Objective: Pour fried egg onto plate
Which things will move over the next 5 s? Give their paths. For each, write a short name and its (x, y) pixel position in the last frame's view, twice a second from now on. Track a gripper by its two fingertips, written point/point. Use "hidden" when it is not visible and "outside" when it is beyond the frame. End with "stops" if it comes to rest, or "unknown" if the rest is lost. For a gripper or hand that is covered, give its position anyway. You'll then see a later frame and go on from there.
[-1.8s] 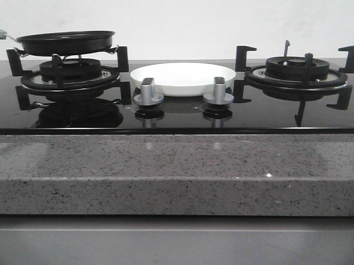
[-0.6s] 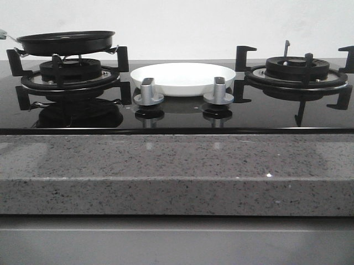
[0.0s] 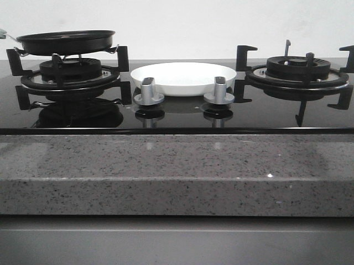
white plate: (183, 79) (183, 79) (183, 79) (183, 79) (183, 79) (183, 79) (186, 68) (184, 43) (175, 37) (179, 63) (179, 63)
right gripper: outside outside outside outside (236, 39)/(255, 37) (225, 66)/(237, 65) (225, 62)/(233, 61) (227, 34)/(233, 33) (226, 31)/(233, 31) (237, 53)/(244, 52) (237, 53)/(244, 52)

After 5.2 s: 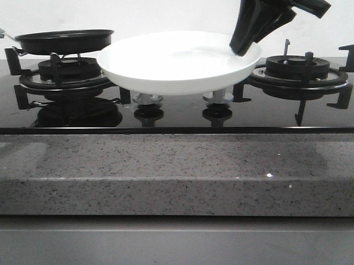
white plate: (179, 63) (179, 63) (179, 63) (179, 63) (179, 63) (179, 63) (179, 63) (179, 63) (180, 66) (182, 70) (182, 70)
small black frying pan: (65, 43) (65, 43) (65, 43) (68, 36) (81, 10) (115, 1) (151, 5) (156, 1) (158, 0) hidden hidden
fried egg: hidden hidden hidden hidden (75, 12) hidden (151, 8) (151, 1) (158, 39) (157, 71) (157, 71)

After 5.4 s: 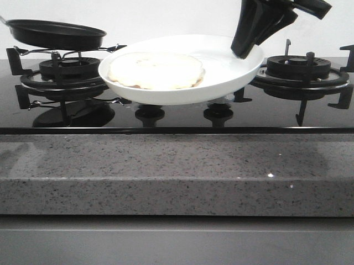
white plate: (182, 70) (182, 70) (182, 70) (182, 70) (182, 70) (182, 70) (182, 70) (177, 39) (188, 66) (187, 81) (187, 81)
small black frying pan: (56, 35) (59, 37) (66, 42) stops
fried egg: (157, 71) (157, 71) (157, 71) (157, 71) (157, 71) (157, 71) (157, 71) (153, 37) (169, 66) (169, 79) (169, 79)
left gripper: outside outside outside (18, 25)/(14, 27) (40, 23)/(32, 27) outside outside outside outside outside outside
right gripper: (239, 56)/(246, 55) (239, 56)/(246, 55) (239, 56)/(246, 55) (239, 56)/(246, 55) (239, 56)/(246, 55) (239, 56)/(246, 55) (239, 56)/(246, 55) (232, 35)/(239, 34) (232, 62)/(239, 63) (237, 65)/(248, 68) (266, 38)/(270, 39)

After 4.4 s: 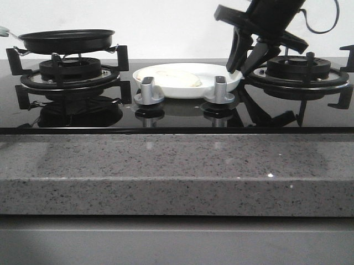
right gripper: (230, 72)/(243, 75) (266, 38)/(270, 39) outside outside outside outside outside outside outside outside outside

